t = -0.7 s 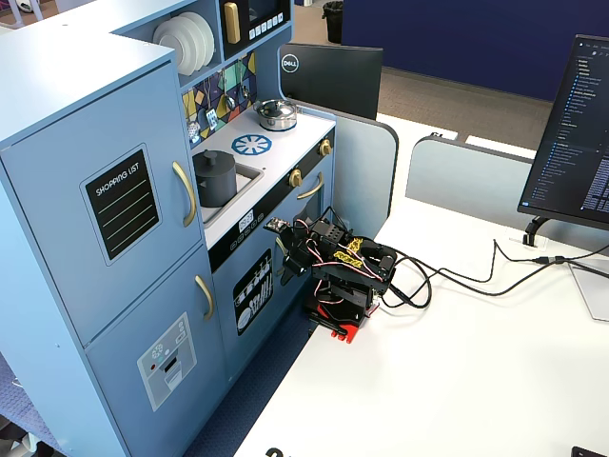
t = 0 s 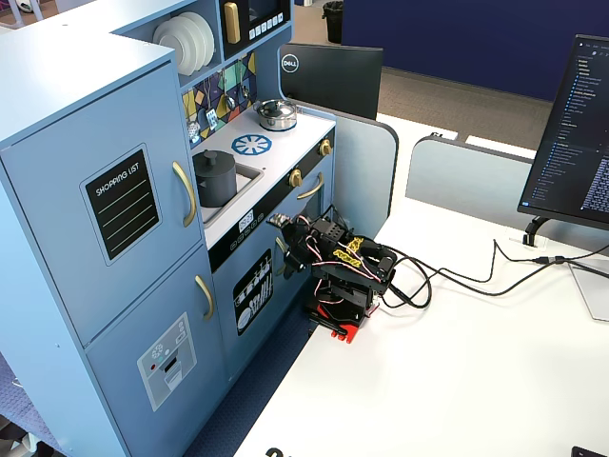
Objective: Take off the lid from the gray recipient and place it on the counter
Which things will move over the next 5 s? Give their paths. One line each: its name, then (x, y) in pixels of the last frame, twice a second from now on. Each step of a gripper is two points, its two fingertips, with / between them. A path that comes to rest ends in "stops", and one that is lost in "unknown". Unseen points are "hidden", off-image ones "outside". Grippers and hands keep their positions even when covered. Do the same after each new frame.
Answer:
gray pot lid: (213, 163) (213, 163) (213, 163) (213, 163) (213, 163) (213, 163) (216, 153) (227, 141) (245, 146) (264, 151) (266, 152)
black robot gripper: (284, 280)/(286, 278) (255, 228)/(259, 224) (227, 176)/(232, 169) (216, 173)/(223, 164) (205, 171)/(213, 159) (200, 165)/(208, 157) (207, 152)/(211, 147) (222, 138)/(226, 135) (241, 143)/(246, 140) (260, 148)/(265, 146) (255, 144)/(270, 145)

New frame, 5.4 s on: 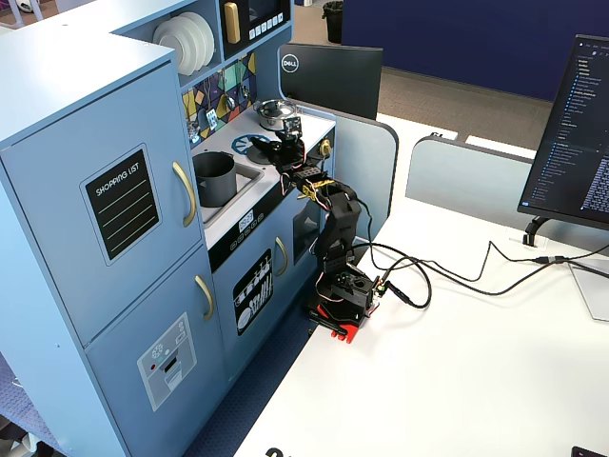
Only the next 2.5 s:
black robot gripper: (250, 139)/(271, 143) (256, 183)/(266, 179) (266, 227)/(272, 225) (275, 263)/(279, 261) (282, 281)/(285, 279) (282, 282)/(285, 280)

